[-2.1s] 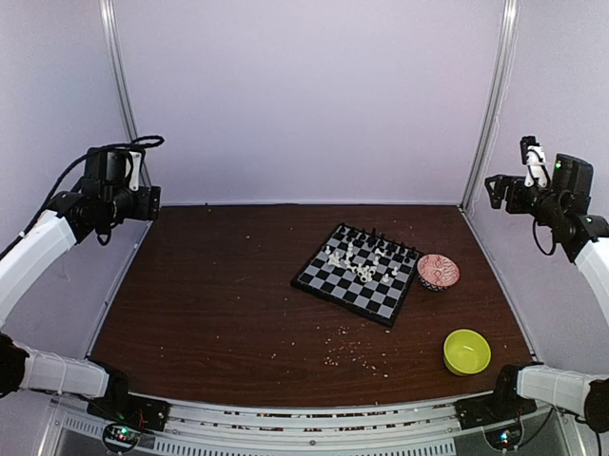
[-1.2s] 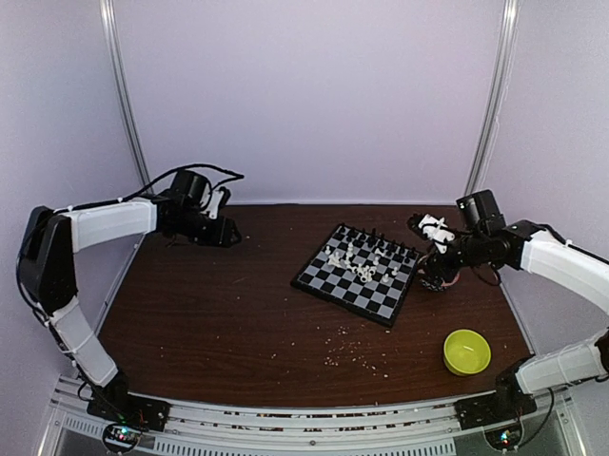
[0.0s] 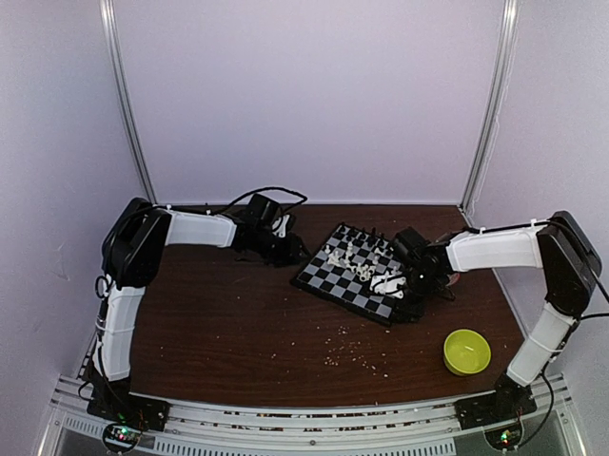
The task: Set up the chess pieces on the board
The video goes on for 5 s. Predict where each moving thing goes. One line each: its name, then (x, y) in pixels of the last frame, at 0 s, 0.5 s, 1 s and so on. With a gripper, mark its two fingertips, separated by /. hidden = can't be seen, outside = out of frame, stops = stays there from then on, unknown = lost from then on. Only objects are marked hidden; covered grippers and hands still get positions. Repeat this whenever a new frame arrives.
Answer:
black and gray chessboard: (360, 272) (359, 272) (358, 272) (352, 274) (343, 279) (338, 281) (338, 281) (338, 281) (338, 281) (337, 284) (331, 293)
white pawn: (378, 251) (377, 251) (376, 251) (370, 253) (359, 257) (354, 262) (354, 262) (354, 262) (354, 262) (353, 265) (342, 274)
white rook: (351, 268) (350, 267) (349, 267) (343, 270) (333, 276) (326, 281) (322, 282) (322, 282) (322, 282) (322, 286) (317, 301)
left gripper: (304, 263)/(310, 256) (304, 268)/(310, 260) (302, 272)/(308, 264) (293, 281)/(299, 274) (281, 297)/(286, 289) (277, 293)/(283, 284) (267, 263)/(273, 257) (280, 271)/(287, 266) (286, 279)/(292, 271) (283, 284)/(290, 276) (275, 306)/(279, 297)
right gripper: (395, 322)/(394, 314) (393, 321)/(393, 313) (391, 320)/(392, 313) (386, 324)/(387, 316) (379, 331)/(380, 324) (384, 325)/(384, 318) (396, 284)/(394, 277) (390, 292)/(389, 284) (385, 295)/(385, 287) (385, 296)/(385, 288) (377, 301)/(376, 293)

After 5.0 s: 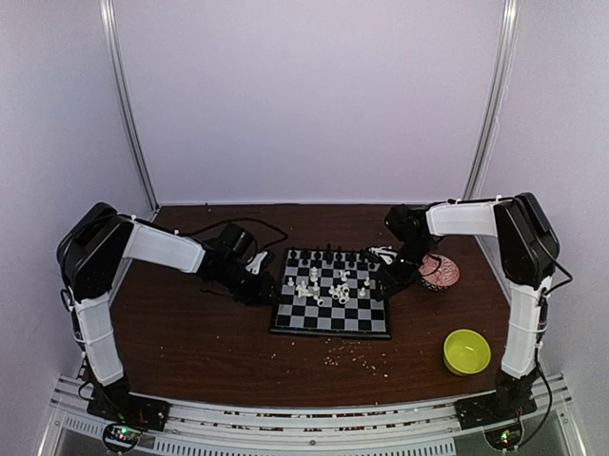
black and gray chessboard: (331, 293) (323, 307) (319, 314) (317, 319) stops
white pawn: (343, 274) (331, 284) (326, 292) (325, 297) (324, 298) (324, 298) (324, 298) (324, 298) (324, 298) hidden hidden
white rook: (318, 300) (305, 318) (298, 328) (294, 334) stops
left gripper: (276, 305)/(280, 296) (266, 322)/(268, 313) (261, 332)/(264, 323) (258, 339)/(262, 329) (266, 293)/(278, 283) (297, 286)/(309, 278) (310, 297)/(323, 289) (315, 302)/(325, 294) (318, 303)/(326, 296) (321, 301)/(326, 296) (319, 294)/(324, 289)
right gripper: (378, 300)/(377, 293) (370, 310)/(368, 303) (368, 318)/(366, 311) (368, 325)/(366, 318) (398, 303)/(391, 299) (413, 290)/(406, 286) (415, 291)/(408, 286) (415, 291)/(408, 287) (415, 292)/(408, 288) (414, 294)/(407, 290) (413, 284)/(406, 280)

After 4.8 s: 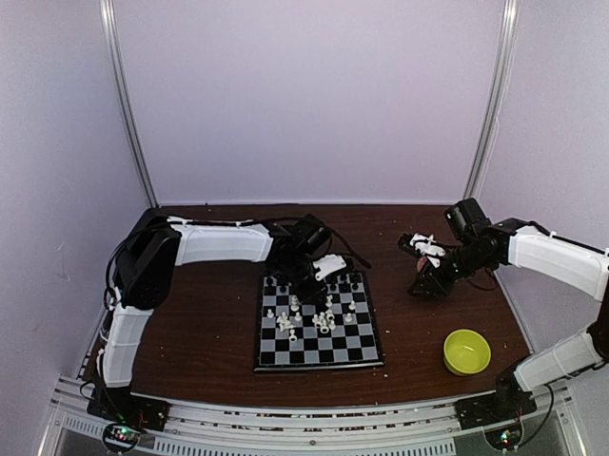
white pawn: hidden hidden (323, 256) (330, 237) (333, 239) (337, 247) (363, 307) hidden hidden hidden hidden
left gripper: (322, 301)/(326, 296) (317, 285)/(320, 280) (320, 263)/(320, 257) (331, 245)/(327, 239) (335, 247)/(332, 240) (336, 253)/(333, 246) (283, 234)/(288, 227) (266, 232)/(273, 226) (266, 238)/(274, 232) stops
right gripper: (414, 294)/(407, 291) (411, 273)/(405, 268) (386, 250)/(382, 243) (348, 237)/(345, 230) (334, 238)/(331, 233) (338, 244)/(335, 239) (366, 307)/(360, 303) (375, 336)/(368, 333) (375, 349)/(367, 347) (375, 353)/(366, 351) (376, 354)/(365, 352)

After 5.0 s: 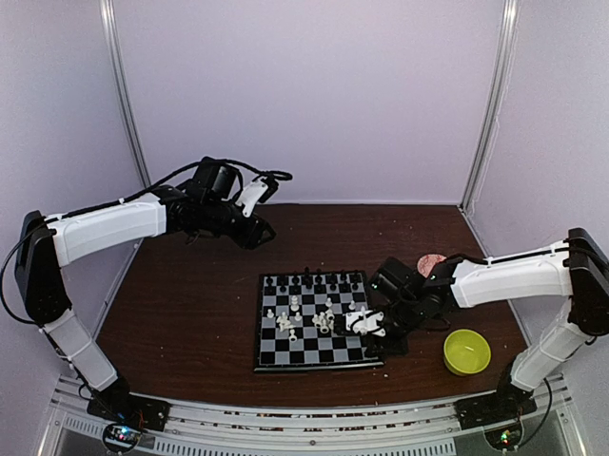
white rook: (292, 335) (292, 335) (292, 335) (292, 335) (292, 335) (292, 335) (292, 335) hidden hidden (298, 321) (305, 315)
left gripper: (267, 240)/(275, 234) (274, 264)/(285, 257) (299, 288)/(311, 279) (302, 307)/(314, 298) (290, 326)/(302, 315) (290, 334)/(300, 326) (290, 337)/(301, 336) (290, 340)/(298, 338) (289, 342)/(295, 338) (291, 334)/(296, 329) (301, 322)/(304, 315)
right gripper: (376, 354)/(365, 352) (396, 304)/(387, 300) (409, 289)/(401, 284) (412, 287)/(404, 282) (412, 289)/(404, 283) (412, 290)/(404, 284) (412, 291)/(404, 285) (412, 292)/(404, 287) (412, 294)/(404, 289) (406, 284)/(399, 279) (381, 279)/(375, 273)

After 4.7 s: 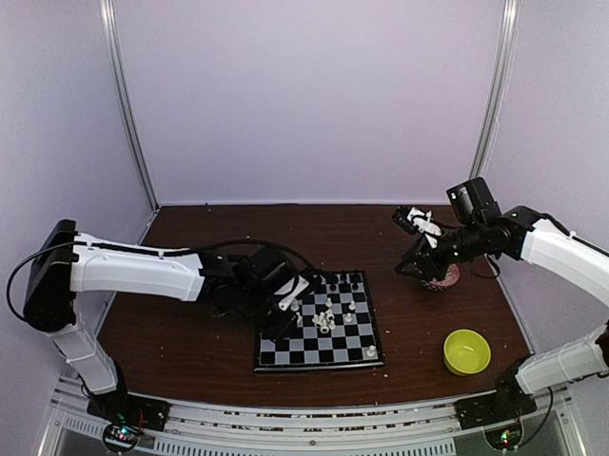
white rook: (298, 321) (312, 309) (325, 298) (325, 300) (325, 301) hidden hidden (324, 352) stops
left gripper: (292, 328)/(297, 320) (310, 317)/(310, 310) (326, 307)/(323, 300) (326, 308)/(322, 301) (325, 309)/(321, 301) (290, 315)/(294, 302) (265, 308)/(268, 297) (264, 306)/(270, 295) (291, 314)/(300, 304) (312, 334)/(325, 326) (318, 349)/(331, 345)
right gripper: (401, 275)/(395, 269) (363, 282)/(357, 277) (327, 290)/(322, 284) (327, 293)/(322, 288) (327, 296)/(322, 292) (328, 319)/(321, 315) (328, 347)/(320, 344) (330, 351)/(319, 349) (374, 309)/(366, 305) (404, 304)/(398, 299) (407, 298)/(399, 293)

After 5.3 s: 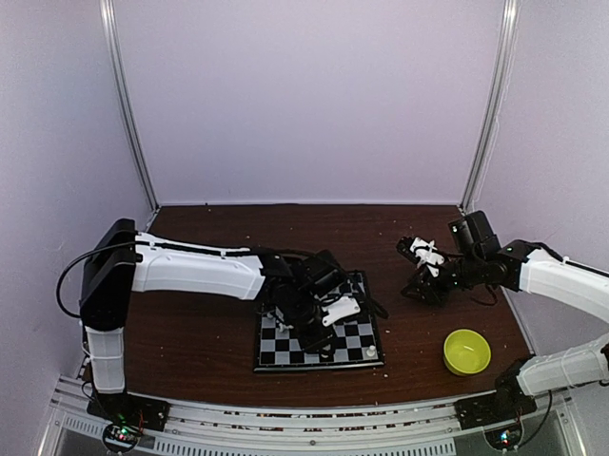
white rook: (324, 352) (324, 352) (298, 347) (282, 350) (268, 355) hidden hidden (269, 355) stops
left gripper: (319, 352)/(332, 350) (321, 352)/(329, 351) (293, 347)/(302, 345) (277, 351)/(286, 348) (263, 356)/(272, 353) (263, 359)/(271, 356) (263, 357)/(272, 354) (263, 357)/(272, 353) (261, 356)/(272, 351) (262, 349)/(276, 343) (272, 336)/(287, 330)

